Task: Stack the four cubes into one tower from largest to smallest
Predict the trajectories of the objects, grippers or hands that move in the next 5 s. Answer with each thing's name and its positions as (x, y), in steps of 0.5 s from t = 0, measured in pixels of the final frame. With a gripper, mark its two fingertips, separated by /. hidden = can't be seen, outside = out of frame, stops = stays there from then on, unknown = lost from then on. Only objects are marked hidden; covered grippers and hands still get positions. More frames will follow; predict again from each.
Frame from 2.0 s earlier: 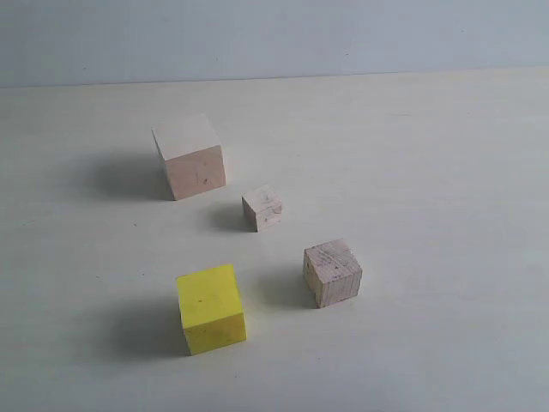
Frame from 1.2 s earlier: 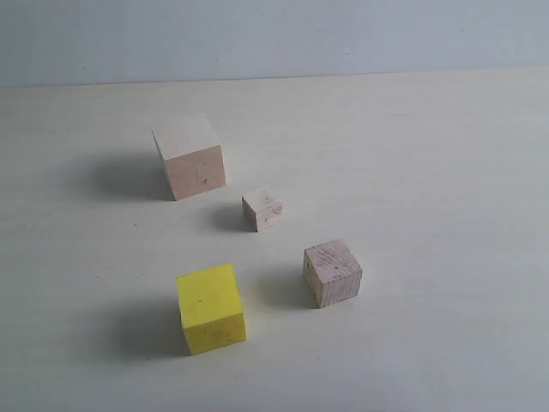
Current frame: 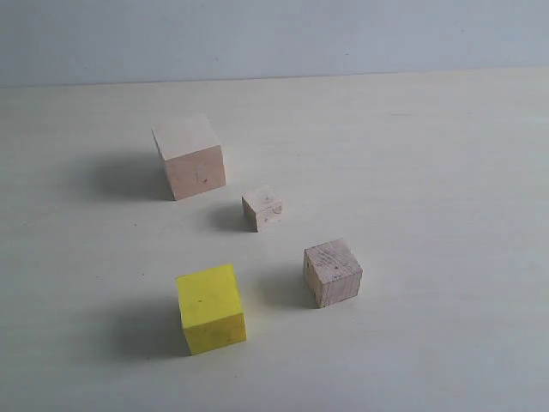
robot's left gripper: outside outside outside (37, 49)/(37, 49) (63, 70)/(64, 71) (80, 28)/(85, 28) (116, 31)/(124, 32) (164, 46)/(165, 46) (245, 62)/(245, 63) outside (156, 85)/(157, 85)
robot's right gripper: outside outside outside (540, 53)/(540, 53) (454, 135)/(455, 135) (466, 54)/(466, 54) (462, 67)/(463, 67) (457, 101)/(457, 101) (455, 125)/(455, 125) (455, 125)/(455, 125) (455, 138)/(455, 138)

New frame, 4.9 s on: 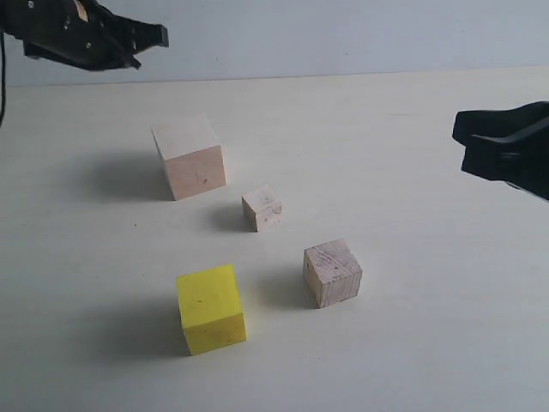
large pale wooden cube: (190, 158) (190, 158) (205, 172) (224, 182) (238, 193) (244, 200) (244, 201) (243, 202) (242, 198) (237, 197) (234, 196)
small wooden cube: (262, 208) (262, 208) (262, 208) (271, 213) (280, 219) (288, 224) (290, 224) (293, 224) stops
robot's left gripper: (131, 61)/(132, 61) (170, 106)/(170, 106) (194, 146)/(194, 146) (207, 152)/(207, 152) (227, 168)/(227, 168) (226, 187)/(226, 187) (222, 181)/(223, 180) (219, 193)/(220, 193) (216, 193)/(216, 193) (214, 192)/(215, 192) (201, 195)/(202, 195)
robot's right gripper: (455, 129)/(455, 129) (455, 152)/(455, 152) (455, 154)/(455, 154) (455, 154)/(455, 154) (455, 154)/(455, 154) (451, 158)/(452, 158) (348, 176)/(348, 176) (286, 184)/(286, 184) (276, 180)/(276, 180) (275, 178)/(275, 178) (273, 195)/(273, 195)

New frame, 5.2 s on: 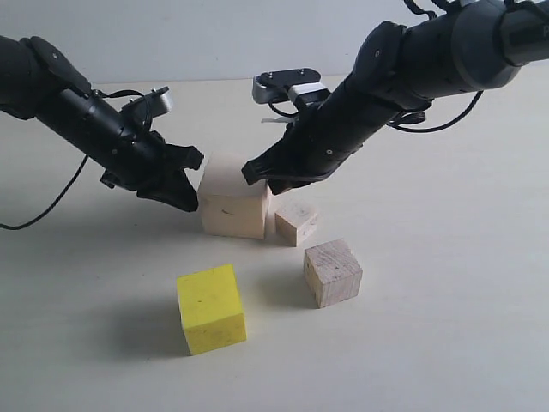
small wooden cube: (296, 222) (296, 222) (296, 222) (298, 217) (301, 211) (302, 207) (300, 204) (300, 204) (323, 188) (374, 169) (374, 169)
robot's left gripper: (198, 209)/(198, 209) (196, 198)/(197, 198) (180, 187)/(180, 187) (166, 178)/(167, 178) (162, 176)/(162, 176) (160, 177)/(161, 177) (159, 176)/(160, 176) (159, 175)/(159, 175) (158, 177)/(159, 177) (151, 151)/(151, 151) (169, 186)/(169, 187)
robot's right gripper: (272, 190)/(272, 190) (271, 182)/(271, 182) (275, 200)/(276, 200) (280, 214)/(280, 214) (288, 238)/(288, 238) (327, 215)/(327, 215) (287, 208)/(287, 208) (285, 213)/(286, 213) (297, 180)/(297, 180) (347, 164)/(347, 164) (393, 63)/(393, 63)

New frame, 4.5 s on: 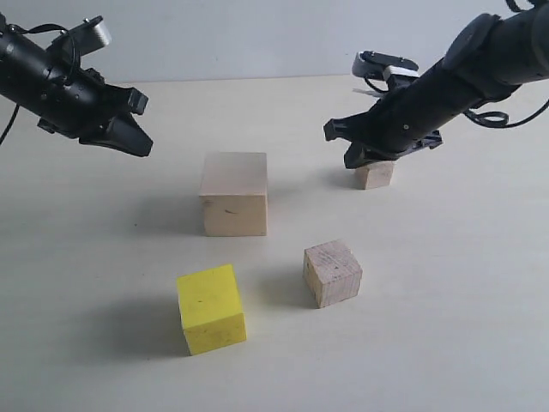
large pale wooden cube: (234, 194) (234, 194) (234, 194) (234, 194) (234, 194) (236, 191) (237, 185) (233, 180) (234, 177) (235, 174) (232, 173)
robot's left gripper: (151, 151)/(151, 151) (169, 186)/(169, 187) (194, 216)/(194, 216) (232, 234)/(232, 235) (240, 232)/(240, 232) (244, 223)/(244, 223) (245, 215)/(245, 215) (235, 208)/(235, 209) (244, 193)/(245, 193) (236, 200)/(236, 200) (222, 195)/(222, 195)
robot's right gripper: (347, 164)/(347, 164) (393, 63)/(393, 63) (430, 120)/(430, 120) (427, 140)/(427, 140) (427, 139)/(427, 139) (427, 136)/(428, 136) stops

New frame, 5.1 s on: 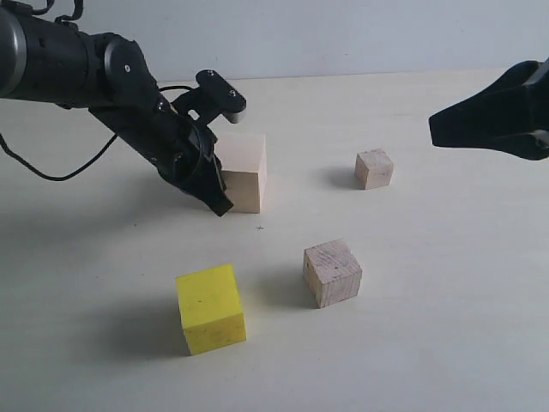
large pale wooden cube: (232, 173) (232, 173) (232, 173) (232, 173) (236, 173) (241, 174) (243, 174) stops
robot's left gripper: (222, 195)/(222, 195) (189, 195)/(190, 196) (181, 168)/(182, 168) (200, 163)/(200, 163) (209, 164)/(209, 164) (210, 166)/(211, 166) (213, 168)/(213, 168) (214, 169)/(214, 169) (215, 167)/(215, 167) (185, 161)/(185, 161) (195, 242)/(195, 243)

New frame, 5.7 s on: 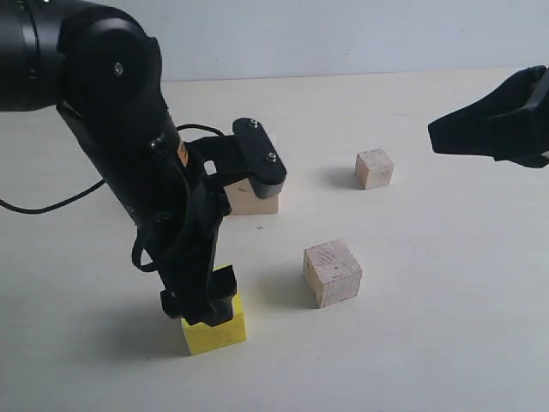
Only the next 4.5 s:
yellow cube: (211, 309) (211, 309) (199, 306) (170, 299) (201, 169) (227, 97) (240, 107) (249, 110) (254, 107) (245, 112)
robot's left gripper: (206, 249)/(225, 324) (207, 269)/(223, 339) (206, 283)/(220, 347) (170, 286)/(174, 342) (182, 90)/(209, 133) (208, 84)/(264, 86) (208, 113)/(261, 113) (226, 110)/(278, 104) (233, 112)/(285, 108) (223, 116)/(275, 113)

